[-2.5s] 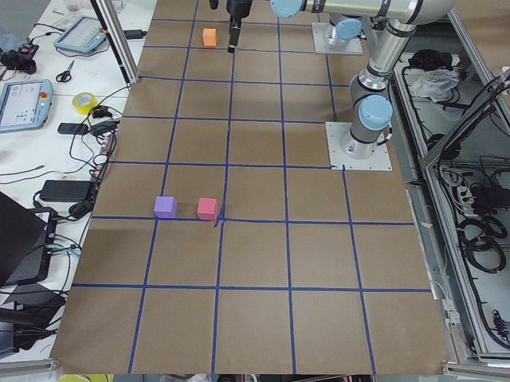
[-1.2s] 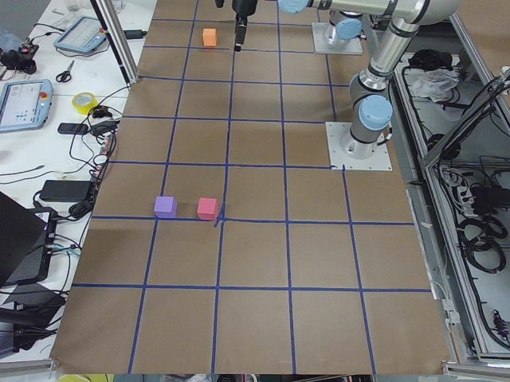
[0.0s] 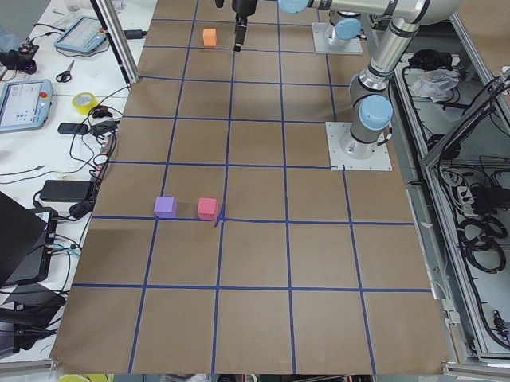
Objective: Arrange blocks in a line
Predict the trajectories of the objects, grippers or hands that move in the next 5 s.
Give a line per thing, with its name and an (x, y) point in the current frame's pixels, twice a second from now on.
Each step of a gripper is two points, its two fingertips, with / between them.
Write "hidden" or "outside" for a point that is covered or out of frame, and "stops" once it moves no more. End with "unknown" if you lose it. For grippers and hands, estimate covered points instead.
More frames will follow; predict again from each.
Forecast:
orange block: (210, 37) (210, 37) (210, 37) (208, 37) (206, 37) (204, 36) (204, 49) (205, 67) (206, 79) stops
robot's left gripper: (236, 52)/(237, 36) (235, 52)/(235, 37) (235, 52)/(235, 37) (235, 53)/(235, 37) (235, 53)/(236, 37) (235, 53)/(236, 37) (236, 52)/(236, 37) (236, 53)/(236, 37) (236, 52)/(236, 37) (236, 57)/(236, 41) (217, 68)/(217, 52)
robot's right gripper: outside (215, 15)/(217, 4) (206, 32)/(209, 22) (207, 42)/(209, 33) (208, 45)/(210, 38) (204, 43)/(206, 37) (199, 52)/(200, 46) (202, 78)/(204, 71) (205, 87)/(207, 79) (206, 77)/(209, 65) (210, 41)/(212, 30)

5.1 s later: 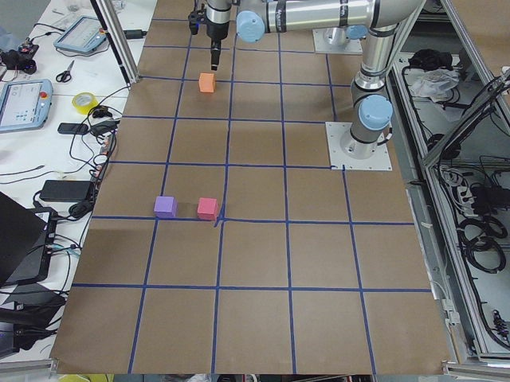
orange block: (207, 83) (207, 83) (207, 83) (207, 83) (207, 83) (207, 83) (207, 83) (201, 94) (193, 110) (186, 129) (185, 158)
robot's left gripper: (214, 70)/(215, 55) (203, 75)/(204, 61) (198, 80)/(200, 67) (197, 83)/(200, 70) (202, 86)/(204, 73) (203, 88)/(206, 77) (204, 89)/(207, 79) (201, 87)/(202, 80) (190, 102)/(190, 95) (182, 139)/(183, 130) (176, 179)/(177, 169)
robot's right gripper: (211, 34)/(214, 23) (225, 11)/(226, 1) (229, 5)/outside outside outside outside stops

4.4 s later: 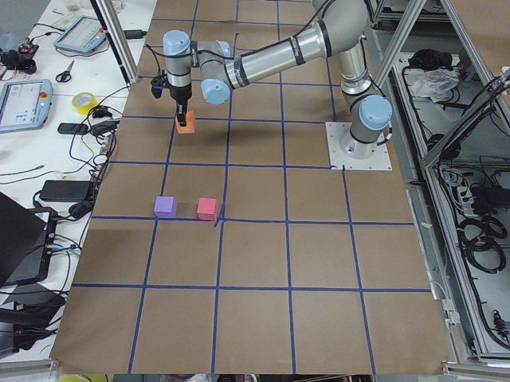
orange block: (186, 123) (185, 152) (185, 181) (185, 204) (188, 207) stops
robot's left gripper: (183, 130)/(184, 122) (176, 172)/(178, 162) (178, 200)/(180, 189) (181, 208)/(183, 197) (184, 213)/(186, 202) (186, 213)/(188, 203) (186, 213)/(188, 202) (186, 217)/(189, 199) (185, 220)/(188, 200) (183, 217)/(187, 199) (183, 196)/(187, 176)

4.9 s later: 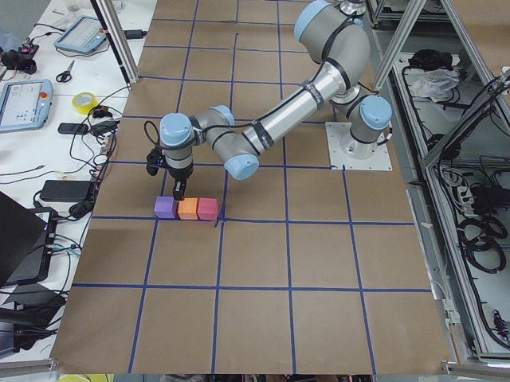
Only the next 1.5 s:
robot's left gripper: (181, 200)/(185, 181) (204, 144)/(206, 124) (216, 72)/(213, 55) (229, 50)/(226, 35)

